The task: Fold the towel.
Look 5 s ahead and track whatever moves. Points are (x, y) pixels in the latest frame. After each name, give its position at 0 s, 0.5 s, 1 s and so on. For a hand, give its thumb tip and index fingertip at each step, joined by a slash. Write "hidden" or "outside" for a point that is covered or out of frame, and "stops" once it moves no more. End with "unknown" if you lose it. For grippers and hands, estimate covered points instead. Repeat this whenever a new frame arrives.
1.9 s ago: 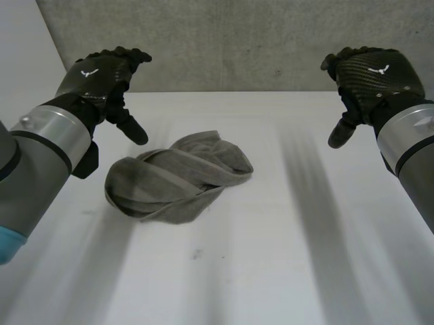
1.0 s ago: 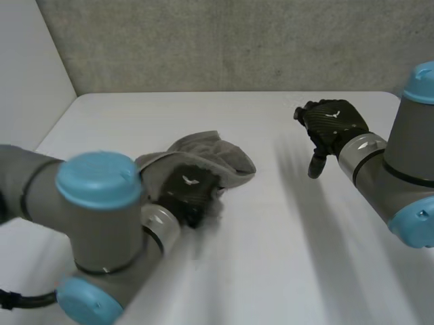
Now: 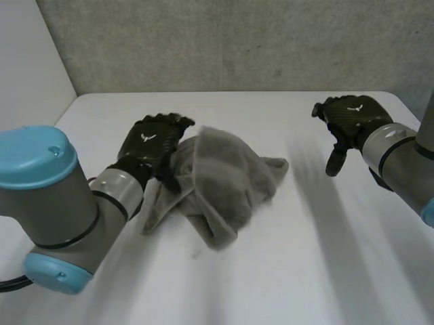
gray towel: (216, 186) (219, 190) (222, 195) (222, 185) (221, 171) (234, 64) (227, 150) (224, 186) (222, 189) (215, 191) (208, 193)
left robot hand: (176, 189)/(193, 123) (175, 198)/(189, 146) (174, 206)/(185, 170) (163, 183)/(174, 151) (149, 151)/(162, 122) (133, 27)/(141, 3) (133, 167)/(154, 127) (131, 219)/(155, 170) (125, 215)/(137, 190) (77, 187)/(87, 167) (67, 187)/(77, 171)
right robot hand: (331, 173)/(314, 114) (312, 184)/(291, 139) (293, 196)/(269, 164) (303, 177)/(280, 151) (321, 151)/(299, 128) (347, 8)/(332, 0) (328, 161)/(308, 139) (319, 230)/(296, 198) (317, 232)/(294, 200) (337, 248)/(312, 204) (314, 254)/(292, 213)

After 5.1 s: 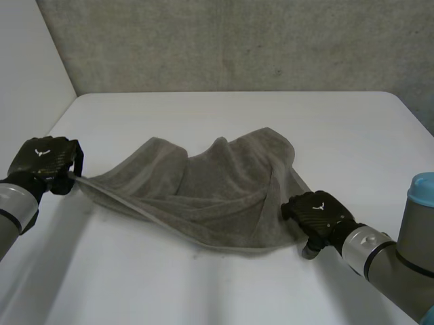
gray towel: (207, 194) (206, 194) (205, 193) (204, 191) (224, 154) (240, 178) (226, 132) (229, 144) (242, 189) (243, 183) (243, 179)
left robot hand: (67, 188)/(77, 173) (69, 190)/(80, 177) (70, 191)/(81, 177) (71, 192)/(82, 178) (43, 144)/(57, 122) (72, 131)/(86, 110) (99, 95)/(110, 79) (94, 154)/(105, 139) (106, 187)/(118, 172) (126, 154)/(135, 139) (132, 152)/(143, 122)
right robot hand: (308, 255)/(285, 215) (307, 239)/(290, 210) (307, 225)/(292, 198) (304, 213)/(290, 192) (381, 134)/(362, 107) (383, 122)/(361, 99) (350, 113)/(332, 94) (369, 178)/(349, 158) (371, 207)/(352, 188) (348, 172)/(335, 154) (350, 155)/(339, 123)

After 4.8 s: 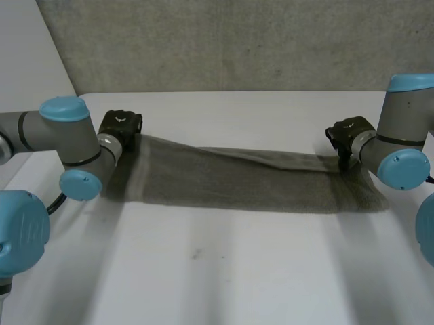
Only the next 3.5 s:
gray towel: (243, 178) (243, 179) (256, 183) (270, 186) (283, 189) (266, 191) (250, 192) (236, 194)
left robot hand: (130, 148)/(138, 133) (136, 156)/(150, 106) (132, 167)/(146, 112) (129, 177)/(141, 119) (126, 188)/(137, 125) stops
right robot hand: (343, 167)/(333, 144) (361, 139)/(347, 90) (364, 140)/(350, 99) (367, 141)/(354, 108) (370, 142)/(357, 116) (330, 153)/(315, 130) (289, 164)/(272, 145) (256, 173)/(239, 156)

